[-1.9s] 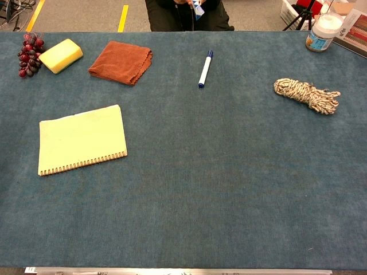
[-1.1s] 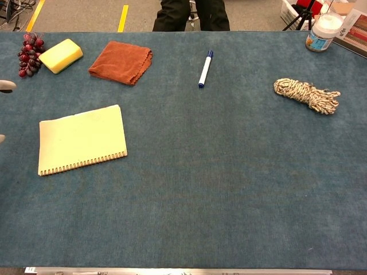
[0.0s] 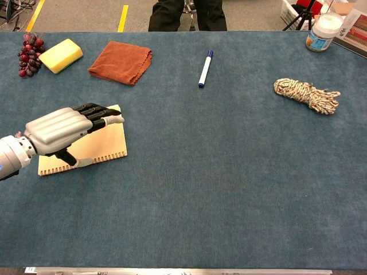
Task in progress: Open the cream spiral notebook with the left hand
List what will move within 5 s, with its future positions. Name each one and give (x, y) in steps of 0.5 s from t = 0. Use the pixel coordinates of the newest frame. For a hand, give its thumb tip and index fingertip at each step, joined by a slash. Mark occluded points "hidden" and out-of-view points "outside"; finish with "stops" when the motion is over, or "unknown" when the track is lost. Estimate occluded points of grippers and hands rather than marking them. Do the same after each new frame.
cream spiral notebook: (82, 139) (82, 139) (81, 136) (79, 130) (79, 130) (79, 130) (79, 130) (79, 130) (81, 131) (92, 133) (108, 136)
left robot hand: (92, 161)/(124, 120) (110, 161)/(141, 123) (117, 155)/(146, 118) (119, 133)/(142, 95) (99, 117)/(112, 81) (76, 93)/(76, 92) (63, 97)/(63, 92) (50, 104)/(49, 99) (49, 114)/(48, 108) (58, 125)/(60, 117) (72, 135)/(80, 123)

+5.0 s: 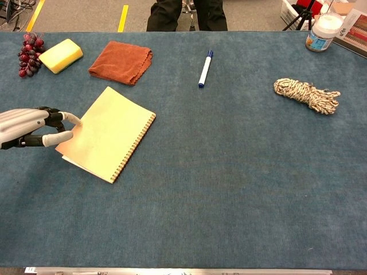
cream spiral notebook: (108, 136) (108, 137) (108, 137) (108, 137) (108, 137) (107, 137) (99, 134) (85, 136) stops
left robot hand: (72, 135)/(80, 123) (81, 133)/(103, 84) (123, 133)/(149, 89) (151, 133)/(157, 108) (166, 132)/(159, 121) (165, 131)/(155, 124) (153, 124)/(142, 117) (127, 110)/(115, 106) (91, 121)/(102, 99) (61, 126)/(84, 101) (42, 133)/(70, 108)

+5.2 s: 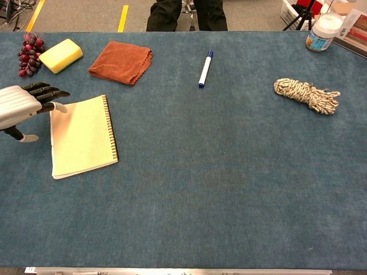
cream spiral notebook: (83, 136) (83, 136) (84, 137) (89, 136) (97, 134) (103, 132) (105, 131) (106, 131) (114, 128) (127, 124) (130, 123)
left robot hand: (38, 138)/(66, 112) (48, 141)/(75, 115) (55, 142)/(79, 118) (60, 141)/(81, 119) (67, 136)/(86, 111) (75, 124)/(91, 102) (90, 116)/(105, 97) (113, 112)/(127, 96) (132, 107)/(145, 88) (146, 101)/(161, 77) (119, 106)/(136, 77)

